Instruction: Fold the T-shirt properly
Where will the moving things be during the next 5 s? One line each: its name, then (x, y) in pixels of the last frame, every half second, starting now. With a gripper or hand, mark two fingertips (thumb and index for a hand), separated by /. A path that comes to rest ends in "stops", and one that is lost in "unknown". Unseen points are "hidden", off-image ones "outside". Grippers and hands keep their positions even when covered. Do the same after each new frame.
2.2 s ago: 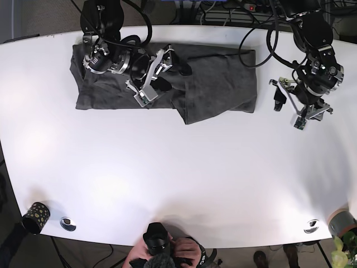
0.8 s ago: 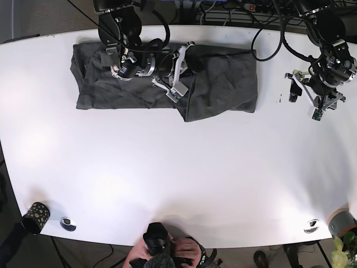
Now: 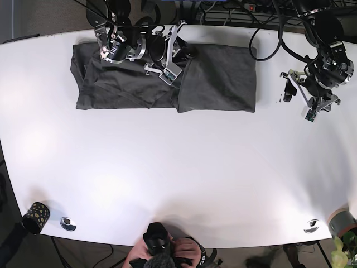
dark grey T-shirt: (165, 77) (163, 77) (163, 77) (163, 77) (163, 78) (170, 85) (179, 90) (184, 90) (170, 93) (147, 98) (135, 99)
robot's left gripper: (306, 111)/(288, 103) (282, 118)/(264, 106) (240, 117)/(224, 101) (230, 92)/(226, 88) (233, 83)/(233, 83) (237, 98)/(236, 97) (254, 107)/(254, 107) (254, 106)/(254, 106) (249, 104)/(249, 104) (208, 99)/(208, 99) (165, 86)/(165, 86)
robot's right gripper: (193, 57)/(192, 58) (176, 60)/(159, 71) (166, 69)/(146, 81) (114, 96)/(94, 102) (73, 101)/(59, 97) (79, 90)/(66, 85) (98, 90)/(85, 87) (125, 89)/(111, 88) (116, 88)/(115, 88) (92, 100)/(91, 100) (115, 107)/(113, 107)

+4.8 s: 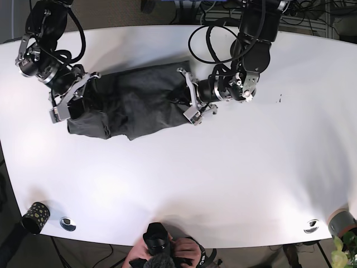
dark grey T-shirt: (133, 100) (138, 97) (143, 94) (144, 94) (145, 94) (146, 94) (146, 94) (146, 94) (147, 94) (150, 94) (151, 94)
robot's left gripper: (175, 91)/(175, 91) (165, 86)/(165, 85) (165, 86)/(165, 86) (169, 97)/(166, 94) (230, 120)/(227, 117) (248, 133)/(244, 130) (185, 124)/(183, 119) (157, 124)/(154, 119) (188, 115)/(185, 112) (199, 132)/(195, 128) (171, 109)/(168, 104)
robot's right gripper: (98, 108)/(96, 109) (136, 105)/(134, 106) (154, 103)/(139, 110) (154, 104)/(131, 115) (159, 85)/(138, 98) (188, 69)/(174, 83) (147, 93)/(131, 108) (155, 81)/(146, 90) (168, 63)/(161, 72) (143, 96)/(134, 105) (117, 139)/(108, 143)

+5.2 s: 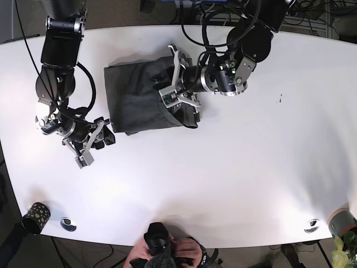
dark grey T-shirt: (151, 94) (151, 93) (167, 111) (196, 113) (222, 116) (233, 120) (245, 125) (270, 125) (337, 115) (341, 111) (345, 107)
robot's left gripper: (156, 87)/(154, 82) (173, 77)/(170, 72) (203, 113)/(200, 109) (222, 143)/(219, 139) (225, 140)/(215, 129) (223, 137)/(201, 122) (223, 122)/(203, 113) (276, 122)/(257, 116) (343, 108)/(324, 102) outside/(350, 97) outside/(340, 125)
robot's right gripper: (113, 141)/(103, 145) (117, 130)/(107, 133) (118, 117)/(108, 120) (153, 100)/(144, 107) (193, 75)/(186, 85) (169, 90)/(161, 98) (160, 99)/(151, 107) (154, 102)/(145, 109) (155, 103)/(146, 110) (155, 103)/(146, 110) (150, 118)/(140, 126)

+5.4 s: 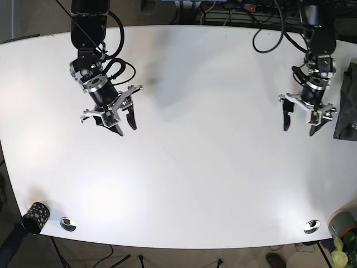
light green T-shirt: hidden hidden hidden hidden hidden (224, 265) hidden (126, 224) (157, 220) (196, 215) (223, 193)
robot's left gripper: (310, 134)/(287, 129) (282, 96)/(257, 89) (272, 43)/(245, 36) (267, 1)/outside outside outside (253, 6)/(233, 4) (254, 11)/(234, 9) (254, 11)/(235, 8) (251, 10)/(231, 7) (249, 10)/(230, 7)
robot's right gripper: (129, 128)/(118, 133) (116, 92)/(105, 95) (113, 50)/(101, 53) (110, 3)/(99, 7) outside outside (132, 1)/(123, 2) (127, 15)/(119, 15) (133, 14)/(124, 15) stops

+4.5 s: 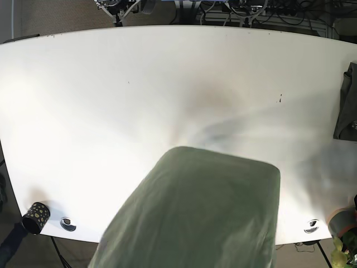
light green T-shirt: (196, 215) (223, 193) (296, 190) (233, 163) (182, 141) (180, 140) (181, 140) (182, 139) (184, 138) stops
hand on the left: outside outside (171, 255)/(167, 249) (126, 173)/(128, 162) (98, 103)/(104, 91) (126, 90)/(126, 80) (137, 104)/(128, 84) (151, 159)/(142, 143) (165, 215)/(157, 202) (176, 260)/(168, 249) outside
hand on the right: outside outside (340, 220)/(345, 214) (218, 223)/(219, 215) (141, 220)/(146, 209) (207, 202)/(230, 189) (219, 197)/(242, 185) (260, 172)/(281, 158) (300, 148)/(319, 132) (332, 128)/(350, 111) outside
robot's left gripper: (251, 10)/(231, 7) (249, 10)/(230, 7) (247, 8)/(228, 5) (247, 8)/(228, 5) (247, 8)/(228, 5) (251, 7)/(232, 4) (259, 2)/outside outside (281, 12)/(253, 9) (286, 37)/(258, 34) (290, 58)/(256, 55)
robot's right gripper: (135, 13)/(126, 14) (135, 13)/(126, 14) (135, 13)/(126, 14) (135, 13)/(126, 14) (135, 13)/(126, 14) (136, 6)/(127, 7) outside outside outside (84, 27)/(73, 27) (104, 46)/(89, 47)

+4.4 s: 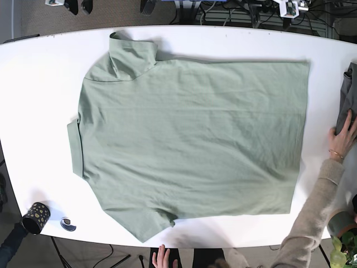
robot's left gripper: (285, 30)/(257, 27) (290, 55)/(256, 52) (291, 68)/(257, 66) (293, 76)/(258, 74) (293, 75)/(259, 73) (310, 73)/(282, 76) (321, 65)/(303, 75) (315, 60)/(301, 70) (310, 63)/(297, 72) (305, 67)/(304, 68) (302, 70)/(302, 70)
robot's right gripper: (85, 17)/(74, 17) (101, 44)/(89, 44) (100, 62)/(87, 61) (102, 60)/(93, 55) (105, 69)/(96, 65) (108, 68)/(104, 66) (106, 66)/(106, 66) (106, 68)/(105, 68) (104, 68)/(104, 68) (104, 67)/(104, 67) (94, 60)/(94, 60)

